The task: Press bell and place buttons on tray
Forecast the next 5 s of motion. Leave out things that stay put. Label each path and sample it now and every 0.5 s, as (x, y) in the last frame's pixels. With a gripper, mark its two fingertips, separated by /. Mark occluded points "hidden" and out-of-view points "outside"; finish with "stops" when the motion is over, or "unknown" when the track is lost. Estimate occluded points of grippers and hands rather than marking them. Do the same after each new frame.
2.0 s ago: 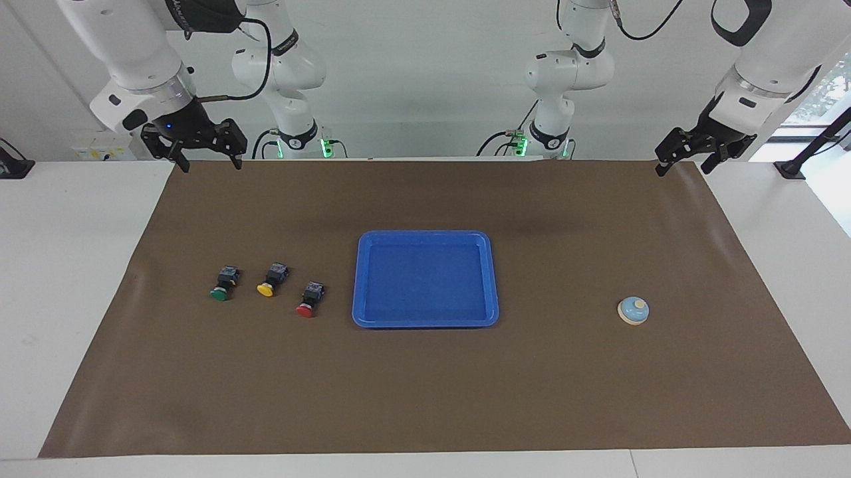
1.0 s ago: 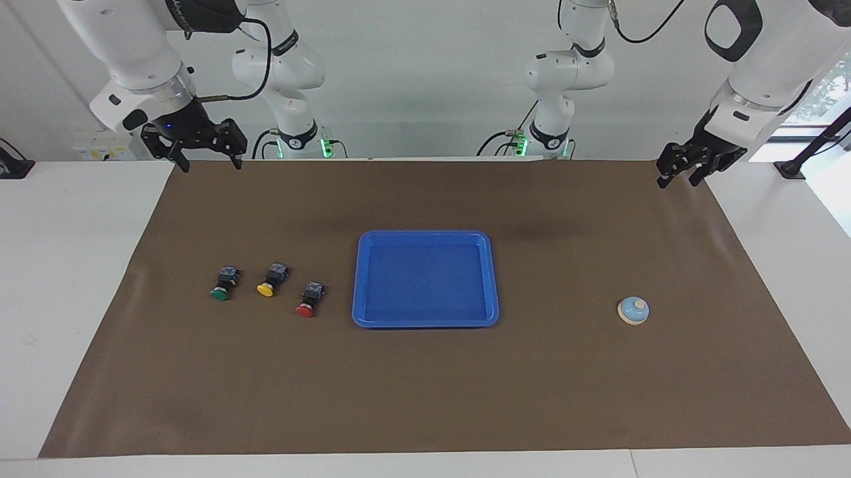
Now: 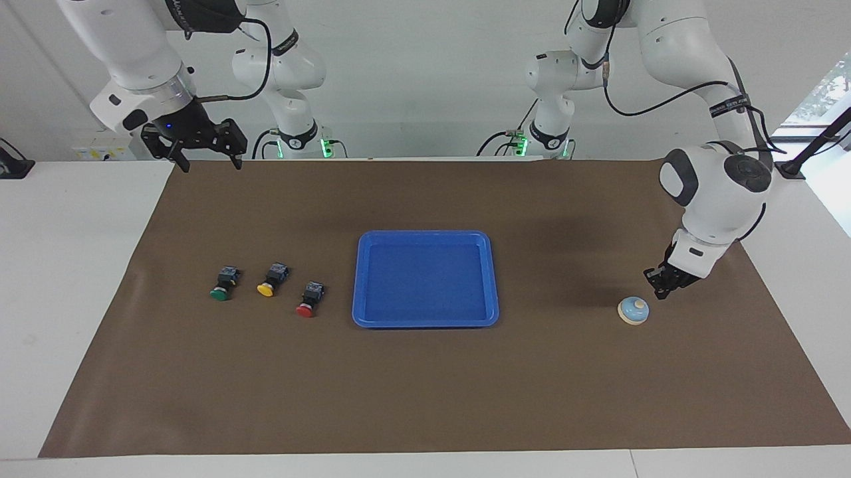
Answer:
robot's left gripper: (665, 298)/(665, 297) (657, 301)/(657, 301) (651, 301)/(651, 301) (650, 304)/(650, 304) (649, 308)/(649, 308) (650, 308)/(650, 308) (673, 273)/(685, 270) (667, 198)/(708, 191) (653, 188)/(693, 182) (648, 183)/(689, 178) (645, 183)/(686, 179)
robot's right gripper: (188, 167)/(237, 165) (188, 167)/(237, 165) (188, 167)/(237, 165) (188, 167)/(237, 165) (188, 167)/(237, 165) (188, 167)/(237, 165) (188, 167)/(237, 165) (188, 167)/(237, 165) (188, 167)/(237, 165) (196, 171)/(244, 170) (249, 206)/(291, 210)

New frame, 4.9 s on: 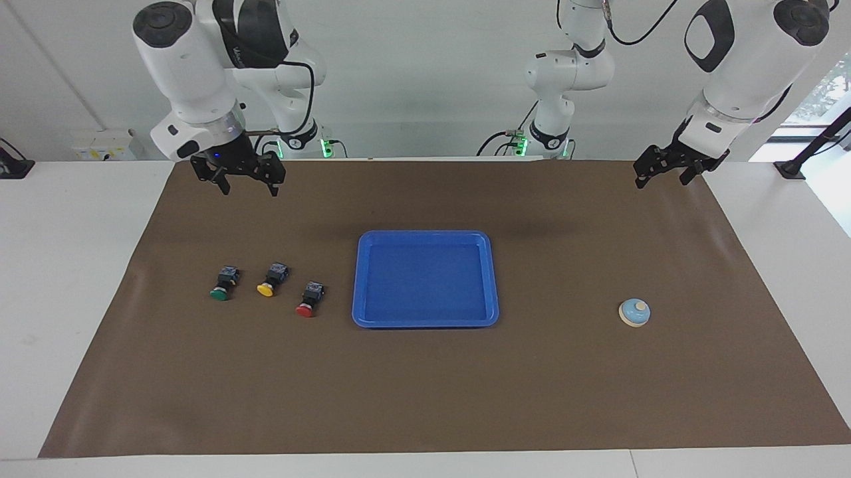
red push button: (310, 299) (310, 299) (310, 299) (310, 299) (310, 299) (312, 298) (341, 280) (386, 272) (389, 281) stops
robot's right gripper: (241, 198)/(284, 201) (272, 245)/(310, 252) (288, 273)/(323, 280) (293, 291)/(327, 297) (300, 296)/(322, 301) (305, 297)/(321, 300) (337, 276)/(354, 279) (381, 271)/(397, 272) (384, 282)/(399, 283) (355, 263)/(391, 269) (280, 250)/(317, 260)

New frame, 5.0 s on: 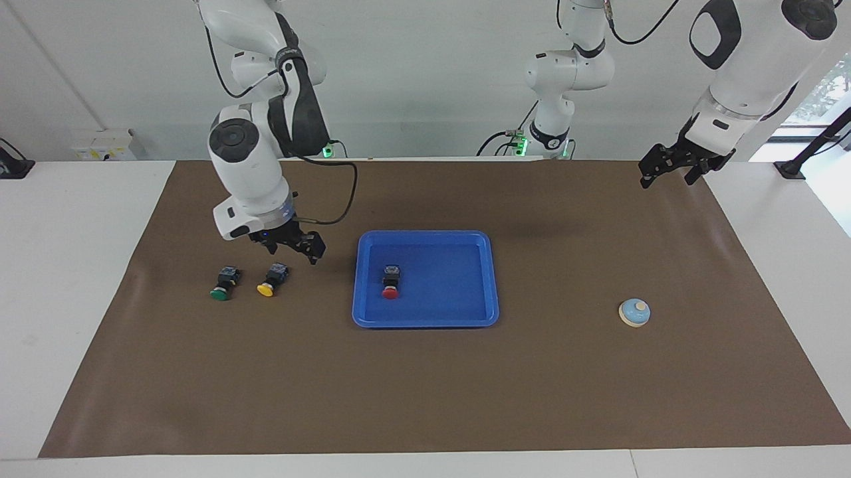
yellow push button: (273, 279) (273, 279) (273, 279) (273, 281) (273, 279) (287, 275) (360, 268) (418, 271) (424, 278) stops
robot's right gripper: (275, 251)/(312, 261) (247, 263)/(280, 274) (257, 272)/(288, 283) (266, 278)/(289, 285) (272, 277)/(285, 282) (293, 272)/(308, 275) (368, 262)/(384, 265) (420, 272)/(435, 275) (412, 277)/(434, 282) (388, 268)/(421, 280) (295, 253)/(333, 265)

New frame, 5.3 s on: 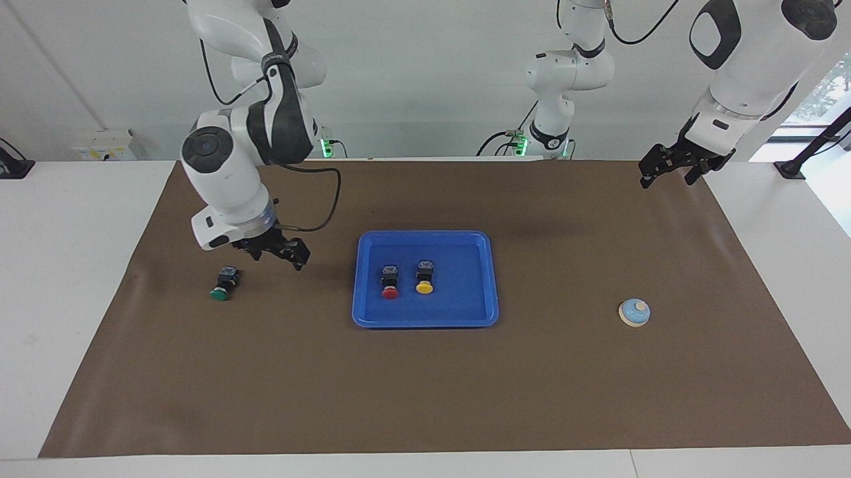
green push button: (225, 283) (225, 283) (225, 283) (223, 283) (222, 283) (244, 283) (322, 273) (407, 257) (448, 264) (450, 272) (449, 272)
robot's right gripper: (233, 260)/(271, 269) (207, 273)/(242, 280) (206, 274)/(240, 281) (211, 275)/(238, 280) (219, 278)/(234, 281) (241, 278)/(257, 280) (326, 265)/(343, 268) (405, 246)/(422, 246) (443, 264)/(458, 264) (441, 268)/(457, 268) (411, 263)/(447, 268)

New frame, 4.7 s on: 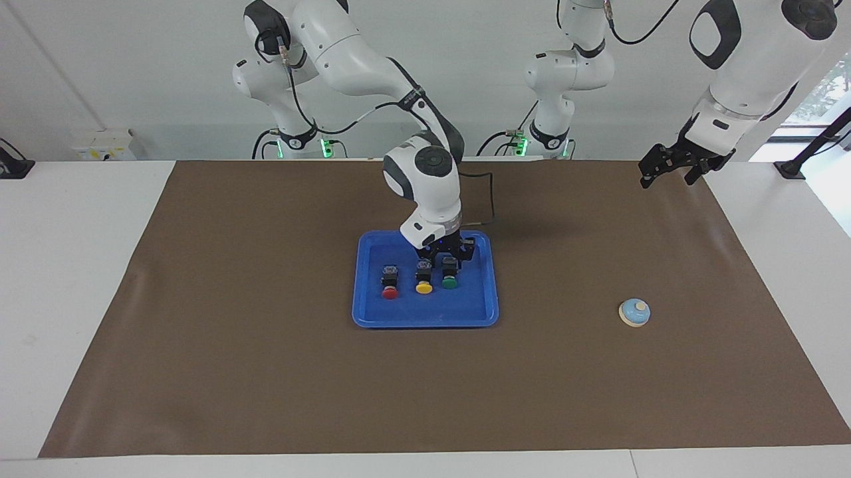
robot's left gripper: (649, 183)/(690, 179) (649, 183)/(690, 179) (649, 183)/(690, 179) (649, 183)/(690, 179) (651, 186)/(692, 182) (656, 224)/(670, 222) (650, 291)/(650, 291) (653, 309)/(654, 309) (652, 311)/(652, 311) (648, 310)/(648, 310) (660, 306)/(661, 306)
robot's right gripper: (435, 266)/(459, 267) (387, 260)/(424, 268) (307, 246)/(349, 250) (235, 222)/(280, 220) (196, 169)/(244, 167) (190, 165)/(239, 164) stops

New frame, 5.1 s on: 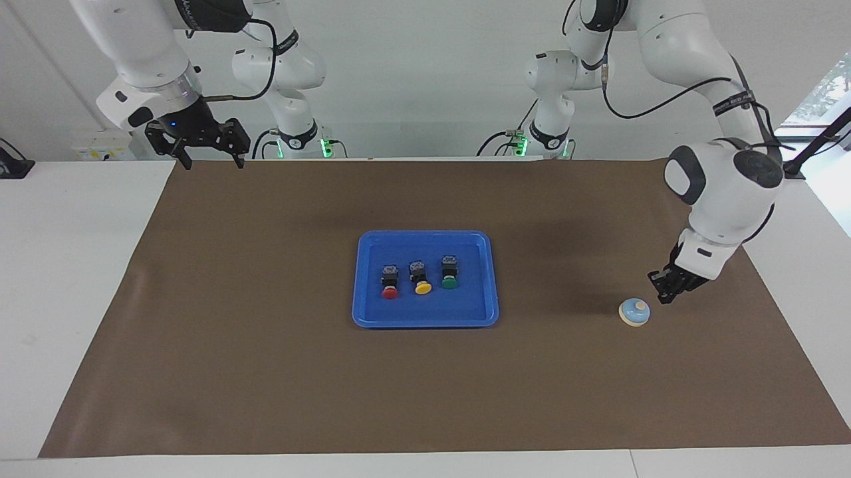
robot's left gripper: (669, 298)/(672, 297) (673, 223)/(707, 218) (664, 177)/(704, 171) (669, 191)/(709, 185) (666, 193)/(707, 187) (668, 192)/(708, 186) (663, 192)/(703, 186) (665, 193)/(706, 187) (662, 193)/(702, 187) stops

